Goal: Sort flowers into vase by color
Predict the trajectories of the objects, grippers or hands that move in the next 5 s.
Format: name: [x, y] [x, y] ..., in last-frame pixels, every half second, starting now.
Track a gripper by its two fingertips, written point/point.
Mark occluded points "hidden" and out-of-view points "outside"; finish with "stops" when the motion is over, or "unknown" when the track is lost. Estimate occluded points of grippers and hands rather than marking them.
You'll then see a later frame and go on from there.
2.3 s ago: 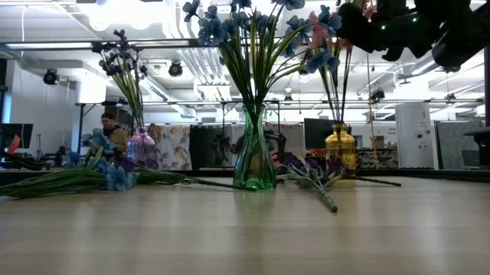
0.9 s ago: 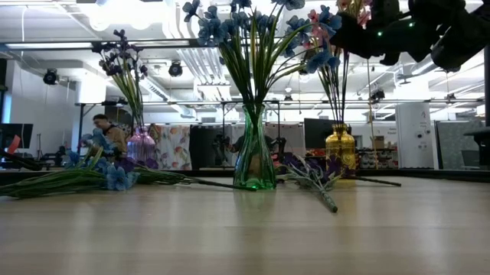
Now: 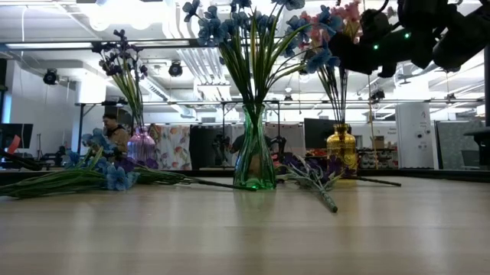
pink flower bunch: [341, 65] [338, 73] [335, 75] [336, 75] [338, 76] stops
robot's left gripper: outside outside outside outside outside [80, 84]/[80, 84] [21, 125]/[21, 125] [47, 73]/[47, 73] [57, 93]/[57, 93] [91, 71]/[91, 71] [91, 74]/[91, 74]
robot's right gripper: [326, 69]/[335, 71] [325, 86]/[340, 87] [328, 78]/[344, 81] [334, 82]/[352, 86] [338, 92]/[356, 96] [345, 94]/[363, 99] [346, 104]/[364, 114] [355, 143]/[375, 154] [360, 145]/[391, 169] [326, 170]/[353, 188] [300, 170]/[331, 179]

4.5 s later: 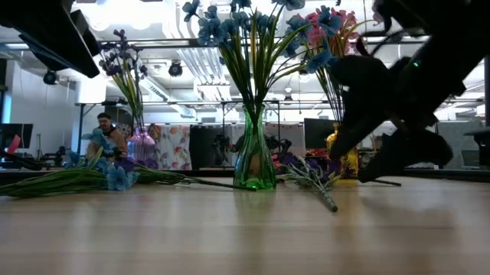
purple flower bunch: [312, 176] [312, 176] [320, 177] [346, 178] [366, 177] [367, 177] [367, 177] [369, 175] [407, 153] [433, 137] hidden
robot's left gripper: [91, 71]/[91, 71] [91, 74]/[91, 74] [90, 78]/[90, 78] [89, 80]/[89, 80] [89, 81]/[89, 81] [93, 80]/[93, 80] [101, 79]/[101, 79] [102, 78]/[102, 78] [80, 36]/[80, 36] outside outside
robot's right gripper: [329, 170]/[356, 189] [301, 169]/[332, 178] [304, 197]/[334, 198] [375, 203]/[388, 197] [459, 195]/[461, 187] [374, 174]/[388, 166] [368, 199]/[382, 194] [379, 197]/[380, 197] [458, 168]/[459, 169] outside outside

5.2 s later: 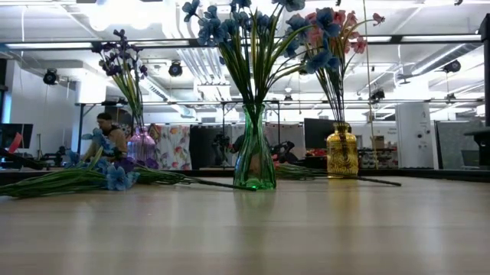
purple flower bunch: hidden hidden hidden hidden [278, 6] [226, 11] [174, 17] [151, 22] [159, 30] [162, 40] [162, 43]
robot's left gripper: outside outside outside outside outside outside outside outside [174, 26]/[174, 26] [173, 41]/[173, 41] [170, 43]/[170, 43]

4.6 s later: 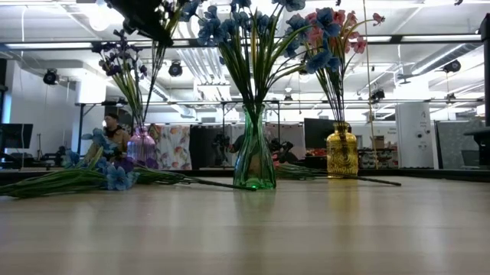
purple flower bunch: [162, 42] [162, 43] [162, 45] [161, 48] [161, 52] [161, 54] [160, 56] [158, 58] [158, 59] [157, 63] [157, 66]
robot's left gripper: [171, 43]/[171, 43] [170, 43]/[170, 43] [170, 44]/[170, 44] [169, 47]/[169, 47] [171, 51]/[171, 51] [171, 52]/[171, 52] [171, 55]/[171, 55] [168, 56]/[168, 56] [168, 54]/[168, 54] [166, 63]/[166, 63] [166, 64]/[166, 64]

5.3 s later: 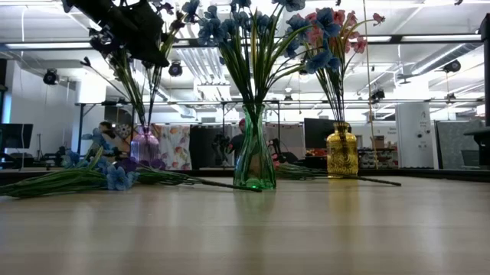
purple flower bunch: [156, 69] [157, 73] [158, 77] [159, 81] [159, 82] stops
robot's left gripper: [166, 64]/[166, 64] [167, 75]/[167, 75] [167, 86]/[167, 86] [167, 82]/[169, 82] [163, 79]/[169, 77] [157, 68]/[166, 64] [145, 36]/[155, 29] outside outside outside outside
robot's right gripper: outside outside outside outside outside outside outside outside outside/[310, 17] outside/[381, 35] [409, 13]/[398, 52]

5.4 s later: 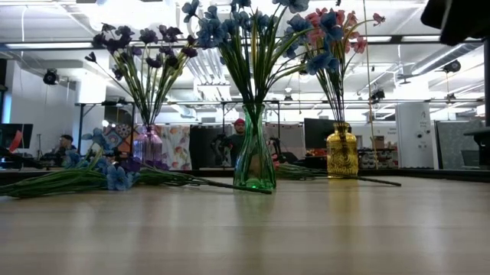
blue flower bunch: [75, 173] [75, 173] [75, 173] [78, 164] [90, 114] hidden hidden hidden hidden hidden hidden
robot's left gripper: outside [0, 136]/[18, 131] [14, 181]/[36, 188] [18, 197]/[19, 197] [2, 125]/[2, 125] outside outside outside outside outside outside
robot's right gripper: [473, 16]/[439, 60] outside/[461, 85] outside/[453, 79] outside/[445, 72] [474, 9]/[428, 71] outside outside outside outside outside outside

